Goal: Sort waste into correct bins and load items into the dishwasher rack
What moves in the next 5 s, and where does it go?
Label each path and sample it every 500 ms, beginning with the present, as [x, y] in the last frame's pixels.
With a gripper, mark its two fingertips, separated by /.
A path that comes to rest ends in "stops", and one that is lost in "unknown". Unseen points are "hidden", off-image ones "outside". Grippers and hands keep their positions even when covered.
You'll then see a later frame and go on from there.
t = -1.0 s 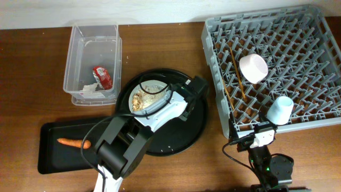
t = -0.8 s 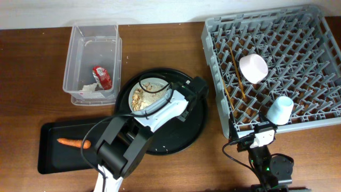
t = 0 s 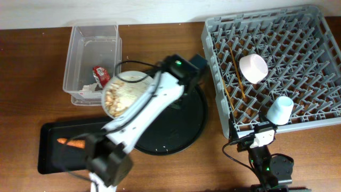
grey plate: [128, 96] [88, 115] [88, 132] [89, 134] [91, 136] [121, 104] [152, 82] [182, 70] [213, 59] [228, 53] [228, 53]
rice and food scraps: [125, 96] [82, 119] [83, 146] [84, 151] [85, 150] stops
left gripper: [150, 95]/[153, 100] [107, 107]/[110, 108] [94, 122]/[100, 117] [86, 128]/[92, 121] [88, 135]/[95, 126] [125, 110]/[131, 103] [144, 91]/[148, 82] [146, 79]/[148, 66] [148, 67]/[149, 49] [132, 72]/[131, 51] [104, 92]/[99, 69]

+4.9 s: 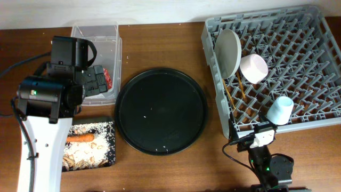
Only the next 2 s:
left gripper: [105, 90]/[102, 67] [98, 109]/[84, 82] [68, 128]/[102, 120] [71, 128]/[105, 120] [74, 128]/[107, 121]

